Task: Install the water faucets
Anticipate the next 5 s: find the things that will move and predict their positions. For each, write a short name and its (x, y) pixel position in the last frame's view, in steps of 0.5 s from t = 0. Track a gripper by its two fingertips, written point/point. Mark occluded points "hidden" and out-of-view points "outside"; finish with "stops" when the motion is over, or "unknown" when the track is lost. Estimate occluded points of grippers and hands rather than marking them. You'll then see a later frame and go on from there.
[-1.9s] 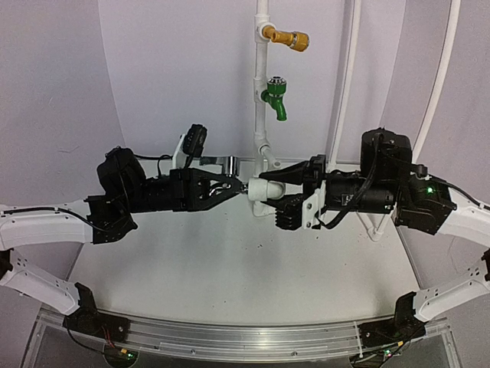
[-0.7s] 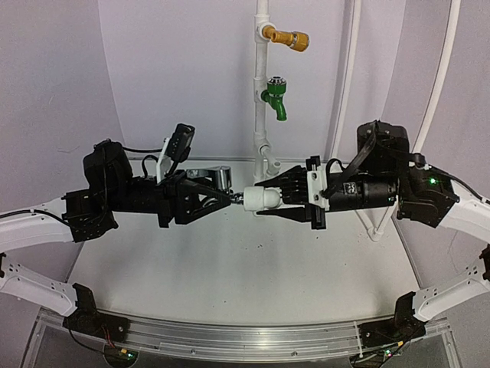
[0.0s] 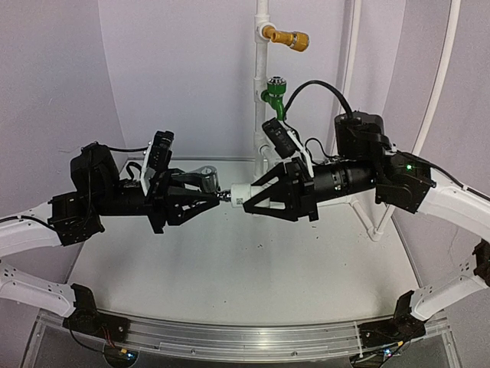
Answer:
chrome lever faucet: (204, 187) (205, 178) (206, 169) (217, 174) (219, 174) (220, 173) (219, 180) (217, 193) (216, 189) (216, 183) (221, 172)
white elbow pipe fitting: (250, 196) (249, 187) (248, 178) (258, 184) (258, 186) (257, 188) (258, 193) (260, 201) (258, 197) (257, 190) (262, 178)
left gripper: (220, 202)/(218, 195) (220, 190)/(219, 186) (220, 178)/(219, 177) (230, 179)/(231, 186) (231, 180)/(231, 188) (231, 181)/(231, 188) (232, 191)/(230, 192) (231, 209)/(229, 202) (232, 202)/(230, 198) (233, 193)/(232, 192) (236, 178)/(236, 186)
right gripper: (250, 185)/(243, 205) (274, 163)/(269, 201) (297, 140)/(295, 197) (279, 168)/(284, 220) (271, 173)/(275, 214) (264, 176)/(266, 207) (264, 183)/(261, 206) (272, 191)/(264, 210) (285, 156)/(280, 189) (293, 130)/(291, 177) (267, 162)/(272, 209)

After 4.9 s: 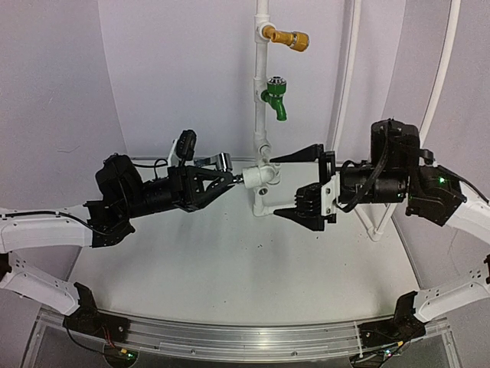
chrome lever faucet: (218, 171) (229, 176) (229, 177) (216, 184) (219, 192) (222, 195) (216, 177) (221, 180) (220, 182) (216, 190) (215, 193)
white elbow pipe fitting: (260, 176) (268, 186) (269, 189) (266, 186) (266, 192) (263, 201) (261, 187) (266, 195) (264, 194) (261, 195) (254, 199)
left gripper: (234, 177)/(234, 184) (241, 182)/(244, 191) (240, 185)/(242, 192) (237, 201)/(234, 193) (238, 203)/(234, 192) (238, 208)/(235, 200) (232, 188)/(231, 187) (236, 192)/(235, 195) (234, 194)/(233, 195) (231, 206)/(230, 198) (230, 208)/(228, 200)
right gripper: (269, 160)/(273, 212) (263, 168)/(268, 200) (260, 173)/(269, 199) (266, 177)/(258, 208) (264, 186)/(255, 209) (265, 160)/(272, 202) (282, 154)/(287, 206) (261, 176)/(271, 208) (258, 180)/(262, 205) (264, 180)/(256, 204) (262, 176)/(255, 183)

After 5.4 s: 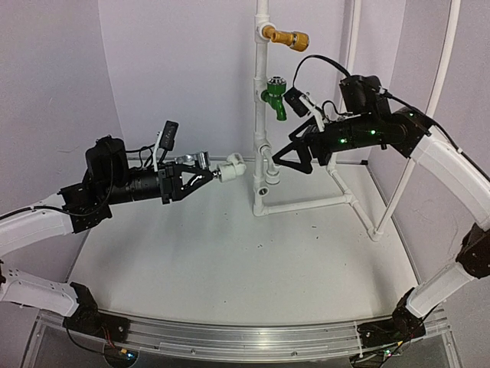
chrome lever faucet: (197, 168) (205, 162) (207, 166) (209, 170) (213, 180) (216, 191) (220, 202) (222, 196) (223, 191) (222, 189) (214, 193)
white elbow pipe fitting: (231, 169) (241, 166) (244, 173) (247, 180) (251, 186) (255, 192) (260, 199) (263, 197) (266, 195) (265, 194) (258, 197)
left gripper: (214, 176)/(212, 173) (218, 167)/(220, 174) (219, 173)/(222, 180) (220, 179)/(224, 186) (225, 189)/(227, 190) (230, 200)/(229, 195) (236, 212)/(232, 199) (238, 207)/(234, 199) (240, 202)/(237, 199) (238, 202)/(236, 199) (230, 209)/(228, 201)
right gripper: (289, 136)/(272, 159) (280, 134)/(283, 186) (261, 150)/(264, 189) (242, 165)/(245, 193) (245, 173)/(245, 198) (252, 181)/(249, 203) (260, 189)/(253, 208) (260, 178)/(258, 207) (260, 167)/(263, 207) (256, 173)/(260, 206) (247, 184)/(250, 207)

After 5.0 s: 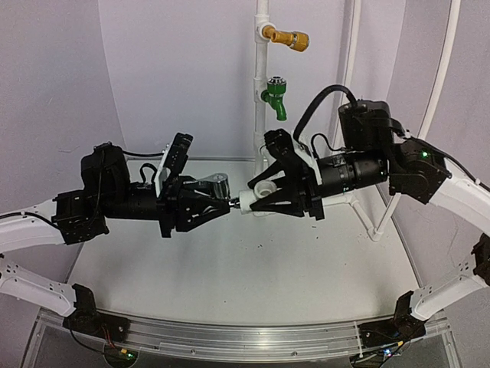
chrome lever faucet: (214, 193) (217, 205) (217, 208) (213, 178) (220, 176) (222, 182) (223, 189) (234, 202) (219, 176) (217, 171) (222, 184)
white elbow pipe fitting: (258, 197) (256, 207) (260, 212) (255, 180) (261, 180) (268, 186) (265, 193) (269, 205) (262, 183) (265, 180) (269, 189)
left gripper: (230, 209)/(228, 201) (232, 220)/(230, 210) (234, 225)/(232, 215) (230, 188)/(229, 186) (237, 186)/(235, 187) (241, 196)/(239, 191) (239, 204)/(236, 194) (246, 213)/(243, 200) (237, 190)/(234, 183) (236, 184)/(233, 179) (240, 199)/(238, 192)
right gripper: (247, 184)/(250, 207) (246, 197)/(249, 205) (256, 148)/(254, 167) (260, 151)/(266, 199) (256, 167)/(262, 203) (259, 175)/(260, 204) (263, 180)/(258, 205) (257, 184)/(258, 200) (290, 131)/(293, 188) (266, 156)/(270, 213) (266, 172)/(267, 214)

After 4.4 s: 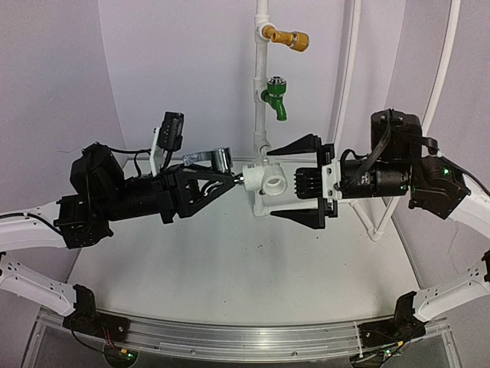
chrome lever faucet: (216, 169) (221, 182) (226, 195) (232, 215) (226, 213) (214, 173) (229, 185) (227, 181) (223, 180) stops
white elbow pipe fitting: (265, 179) (268, 188) (271, 197) (270, 210) (263, 214) (254, 177) (269, 194) (269, 192) (265, 190) (263, 194) (261, 199)
left gripper: (235, 182)/(233, 178) (240, 197)/(237, 190) (244, 212)/(241, 202) (245, 226)/(242, 213) (241, 227)/(239, 217) (232, 183)/(231, 181) (244, 196)/(243, 198) (243, 194)/(242, 193) (238, 195)/(236, 188) (235, 196)/(233, 186) (232, 198)/(229, 185)
right gripper: (266, 153)/(270, 213) (266, 170)/(268, 214) (266, 186)/(265, 215) (271, 196)/(264, 218) (265, 154)/(270, 182) (271, 165)/(280, 219) (268, 170)/(272, 214) (264, 178)/(268, 205) (264, 178)/(260, 205) (265, 182)/(259, 208) (266, 187)/(259, 210)

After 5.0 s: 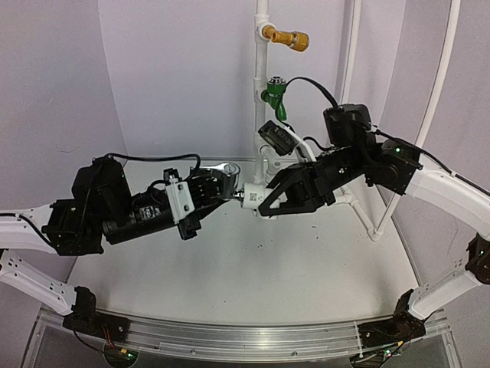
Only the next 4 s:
chrome lever faucet: (223, 182) (234, 180) (244, 178) (245, 207) (248, 219) (217, 210) (183, 201) (182, 210) (183, 208)
white elbow pipe fitting: (261, 199) (272, 190) (283, 182) (283, 207) (283, 217) (238, 201) (191, 187) (189, 200) hidden
left gripper: (232, 198)/(229, 185) (228, 213)/(217, 181) (224, 228)/(206, 177) (252, 234)/(237, 191) (260, 230)/(251, 210) (225, 214)/(218, 204) (188, 200)/(182, 198) (188, 209)/(181, 206) (193, 211)/(180, 203)
right gripper: (266, 187)/(259, 210) (276, 180)/(269, 202) (286, 173)/(279, 193) (287, 198)/(282, 218) (285, 206)/(282, 227) (292, 192)/(290, 223) (301, 177)/(299, 218) (305, 179)/(303, 219) (305, 180)/(303, 219)

